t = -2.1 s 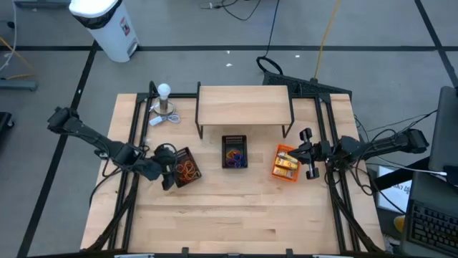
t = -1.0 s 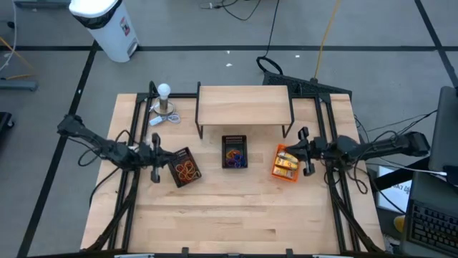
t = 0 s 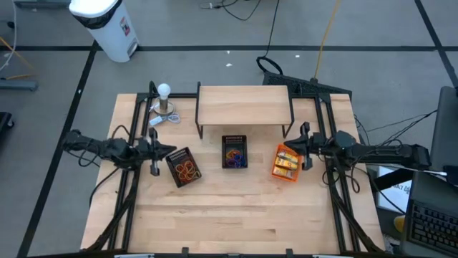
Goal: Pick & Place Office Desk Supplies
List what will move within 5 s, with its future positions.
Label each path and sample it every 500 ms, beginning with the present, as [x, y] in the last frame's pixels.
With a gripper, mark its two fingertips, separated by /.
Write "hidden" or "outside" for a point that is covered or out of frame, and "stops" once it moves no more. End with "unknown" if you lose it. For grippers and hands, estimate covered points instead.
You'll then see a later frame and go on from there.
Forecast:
black basket with red and orange rubber bands: [184, 167] [184, 167] [184, 167] [184, 167] [184, 167] [184, 167] [184, 167] [184, 167] [184, 165] [183, 161] [185, 147]
robot's left gripper: [176, 147]/[176, 147] [177, 152]/[177, 152] [177, 150]/[177, 151] [178, 148]/[178, 149] [188, 167]/[188, 167] [193, 183]/[195, 191] [189, 175]/[193, 184] [189, 179]/[191, 184] [183, 182]/[183, 183] [187, 182]/[187, 182] [180, 168]/[180, 168]

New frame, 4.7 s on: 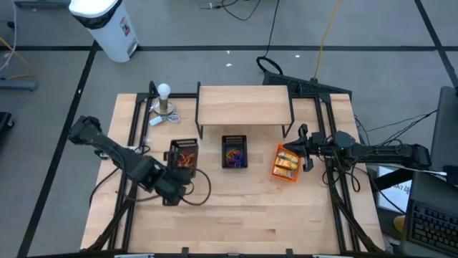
black basket with red and orange rubber bands: [182, 158] [188, 140] [206, 117] [215, 107] stops
robot's left gripper: [184, 177]/[184, 177] [187, 162]/[187, 162] [207, 132]/[207, 132] [215, 124]/[215, 124] [217, 123]/[217, 123] [216, 122]/[216, 122] [216, 121]/[217, 124] [212, 117]/[213, 129] [201, 123]/[201, 134] [191, 145]/[191, 145] [183, 148]/[183, 148]

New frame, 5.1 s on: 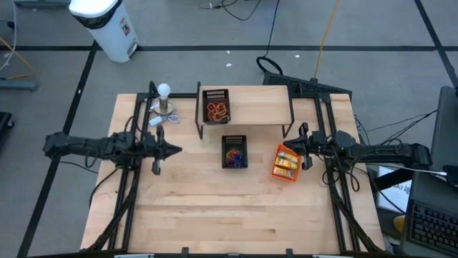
robot's right gripper: [283, 144]/[283, 144] [283, 144]/[283, 144] [281, 143]/[281, 143] [274, 147]/[274, 147] [248, 158]/[248, 157] [234, 172]/[235, 163] [232, 171]/[233, 162] [233, 170]/[234, 163] [233, 169]/[233, 164] stops

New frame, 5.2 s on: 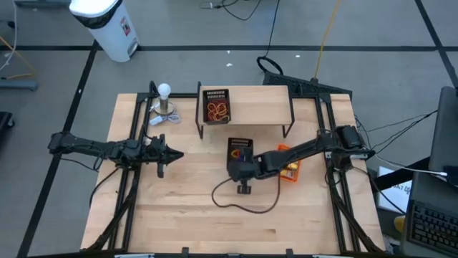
black basket with blue and multicolored bands: [240, 155] [248, 162] [250, 143] [247, 116] [245, 106] stops
robot's right gripper: [234, 170]/[234, 169] [243, 187]/[243, 187] [246, 162]/[246, 162] [245, 132]/[245, 132] [242, 118]/[242, 118] [240, 121]/[240, 121] [239, 124]/[239, 123] [240, 123]/[241, 116] [241, 123]/[242, 115] [245, 135]/[245, 134] [249, 126]/[249, 126]

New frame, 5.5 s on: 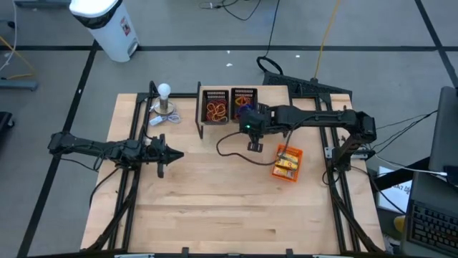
robot's right gripper: [249, 127]/[249, 127] [264, 134]/[264, 134] [302, 135]/[302, 135] [296, 144]/[296, 144] [293, 146]/[293, 146] [289, 147]/[289, 147] [288, 144]/[288, 144] [281, 164]/[281, 164] [281, 181]/[282, 176] stops

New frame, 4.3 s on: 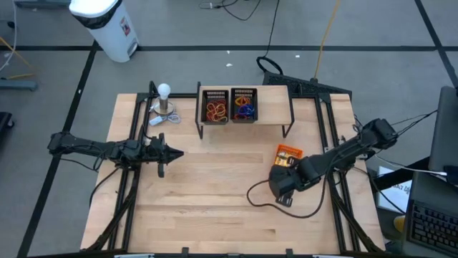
orange basket with glue sticks: [287, 163] [287, 163] [287, 163] [287, 167] [284, 172] [281, 163] [280, 140] [276, 115] [273, 104] stops
robot's right gripper: [281, 186]/[283, 179] [286, 184]/[287, 178] [281, 182]/[282, 176] [283, 182]/[284, 181] [282, 190]/[282, 190] [283, 181]/[283, 181] [283, 156]/[283, 156] [280, 132]/[280, 132] [278, 118]/[278, 118] [276, 118]/[276, 118] [272, 120]/[272, 120]

